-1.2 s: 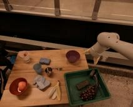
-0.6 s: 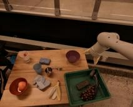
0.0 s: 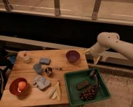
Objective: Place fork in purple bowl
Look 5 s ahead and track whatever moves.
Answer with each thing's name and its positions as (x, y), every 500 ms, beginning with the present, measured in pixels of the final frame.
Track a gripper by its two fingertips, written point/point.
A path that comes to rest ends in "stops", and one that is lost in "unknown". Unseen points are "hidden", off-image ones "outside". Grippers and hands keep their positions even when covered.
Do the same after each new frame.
robot's right gripper: (85, 54)/(96, 64) (85, 54)/(96, 64) (85, 54)/(96, 64) (83, 54)/(95, 63) (72, 55)/(84, 62) (61, 57)/(74, 63) (61, 57)/(74, 63) (57, 59)/(70, 64) (54, 60)/(67, 65) (54, 62)/(66, 67) (54, 63)/(66, 67)

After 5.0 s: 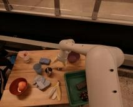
metal fork: (55, 68) (55, 68) (55, 68) (54, 68) (53, 67) (53, 67) (54, 65) (61, 59) (71, 55) (80, 55) (77, 57)
robot's right gripper: (54, 63)/(66, 67) (55, 65)/(67, 69) (55, 66)/(66, 70) (57, 67)/(64, 70) (60, 68)/(61, 68) (60, 67)/(60, 67) (60, 63)/(61, 63) (66, 57)/(66, 57) (76, 54)/(77, 54) (87, 55)/(87, 56) (84, 58)/(84, 60)

